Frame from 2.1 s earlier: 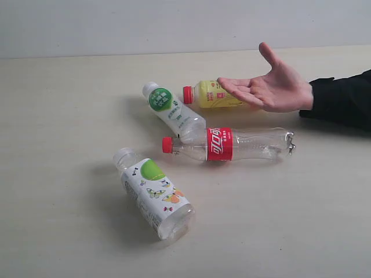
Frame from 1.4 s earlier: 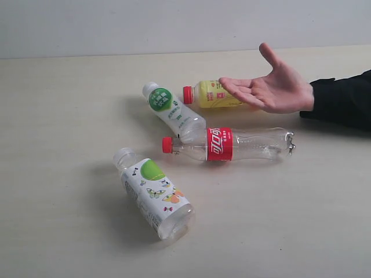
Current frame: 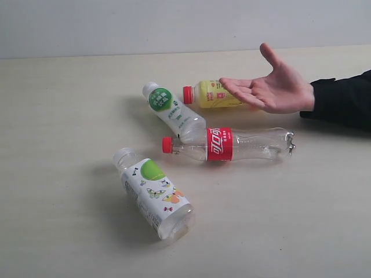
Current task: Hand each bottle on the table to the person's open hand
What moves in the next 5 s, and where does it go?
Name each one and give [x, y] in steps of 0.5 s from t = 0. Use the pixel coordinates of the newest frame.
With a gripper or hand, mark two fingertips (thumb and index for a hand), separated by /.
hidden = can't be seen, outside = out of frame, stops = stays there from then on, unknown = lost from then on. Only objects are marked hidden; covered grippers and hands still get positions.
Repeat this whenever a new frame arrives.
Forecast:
clear bottle with butterfly label: [155, 195] [155, 195] [155, 195] [155, 195] [155, 195] [155, 195] [155, 195] [154, 196] [154, 196] [147, 200] [171, 176]
robot's left gripper: outside outside [31, 104]/[31, 104] [155, 153]/[141, 169] [171, 165]/[142, 193] [174, 159]/[138, 194] [173, 169]/[138, 202] [166, 174]/[135, 208] [167, 177]/[141, 206] [161, 181]/[135, 210] [152, 161]/[133, 199]

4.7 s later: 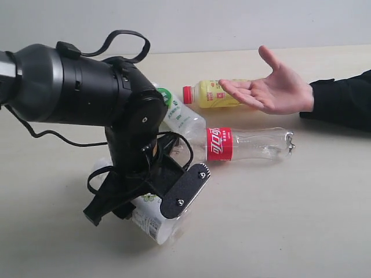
clear bottle with butterfly label: [143, 203] [189, 158] [236, 113] [269, 76] [278, 61] [276, 75] [273, 82] [274, 79] [275, 76] hidden hidden
person's hand: [262, 47]/[220, 82] [262, 47]/[220, 82] [262, 47]/[220, 83] [265, 48]/[220, 84] [274, 49]/[221, 85] [290, 42]/[231, 82] [297, 38]/[244, 80] [293, 40]/[241, 74] [289, 42]/[239, 69] outside outside
robot's left gripper: [154, 186]/[127, 215] [149, 140]/[141, 183] [188, 72]/[228, 91] [262, 92]/[306, 88] [259, 68]/[301, 63] [255, 90]/[293, 86] [256, 89]/[294, 85] [253, 86]/[299, 85] [259, 63]/[308, 61] [260, 26]/[314, 27] [239, 37]/[266, 46]

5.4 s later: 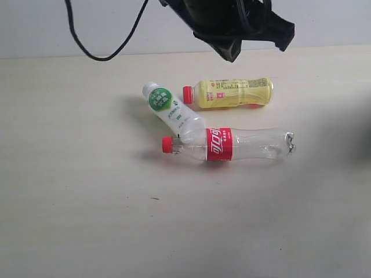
person's hand: outside outside outside outside [292, 0]/[254, 4] [266, 23]/[223, 54] [258, 32]/[216, 71] [259, 31]/[217, 70] [260, 31]/[217, 68] stops
robot's left gripper: [234, 57]/[235, 57] [199, 93]/[199, 93] [144, 112]/[144, 112] [160, 93]/[160, 93] [139, 95]/[139, 96] [33, 95]/[33, 95] outside outside outside outside outside
robot's right gripper: outside outside outside outside outside outside outside outside [333, 56]/[336, 50] [262, 133]/[261, 109] [239, 154]/[235, 123]

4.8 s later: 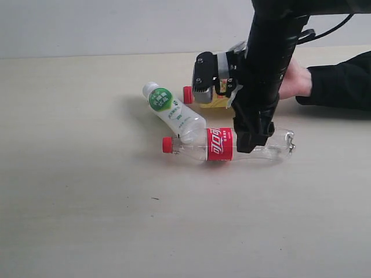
clear cola bottle with red label: [230, 144] [230, 144] [233, 141] [237, 136] [243, 126] [253, 107] [263, 88] [269, 77] [269, 75] [269, 74] [276, 75]
person's hand: [260, 32]/[217, 67] [260, 32]/[216, 67] [260, 32]/[216, 67] [260, 32]/[217, 66] [260, 33]/[217, 66] [262, 33]/[219, 64] [263, 33]/[221, 63] [265, 33]/[223, 60] [268, 34]/[228, 55] [271, 35]/[233, 49] [282, 39]/[242, 47]
robot's right gripper: [243, 152]/[241, 123] [235, 159]/[231, 128] [228, 170]/[226, 140] [231, 172]/[230, 147] [238, 141]/[240, 114] [265, 66]/[294, 52] [247, 74]/[274, 72] [246, 82]/[273, 80] [244, 81]/[277, 78] [247, 66]/[283, 63] [266, 47]/[289, 46]

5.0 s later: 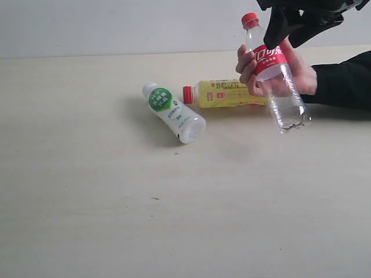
person's hand: [282, 39]/[242, 47] outside outside outside outside outside [284, 9]/[243, 23] [262, 21]/[224, 44] [264, 28]/[219, 49] [263, 28]/[221, 50] [261, 24]/[225, 46]
robot's right gripper: [266, 47]/[289, 46] [245, 106]/[245, 106] [214, 132]/[214, 132] [213, 134]/[213, 133] [201, 119]/[204, 118] [171, 113]/[191, 103] [165, 122]/[190, 109] [158, 109]/[184, 94] [158, 115]/[183, 100] [159, 124]/[183, 109] [152, 125]/[176, 110]

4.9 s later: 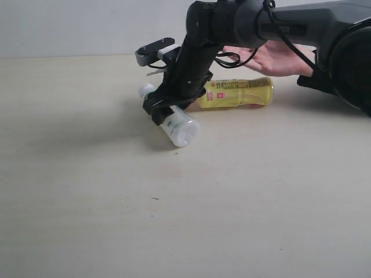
white bottle with green label: [169, 116] [166, 117] [164, 115] [179, 101] [220, 77] [261, 54] [277, 50] [275, 60] [273, 65] [288, 54] [312, 40]
person's hand: [261, 25]/[224, 47] [263, 17]/[232, 44] [265, 14]/[237, 44] [267, 18]/[236, 47] [267, 21]/[231, 49] [267, 24]/[226, 50] [269, 24]/[226, 50] [273, 22]/[229, 48] [275, 23]/[234, 44] [285, 19]/[251, 36] [301, 7]/[271, 30]
robot's right gripper: [155, 123]/[179, 108] [150, 129]/[174, 113] [154, 134]/[173, 121] [149, 114]/[170, 101] [152, 102]/[175, 89] [217, 33]/[246, 26] [258, 66]/[288, 61] [254, 79]/[283, 75] [247, 77]/[291, 69] [250, 49]/[298, 39] [263, 24]/[278, 23]

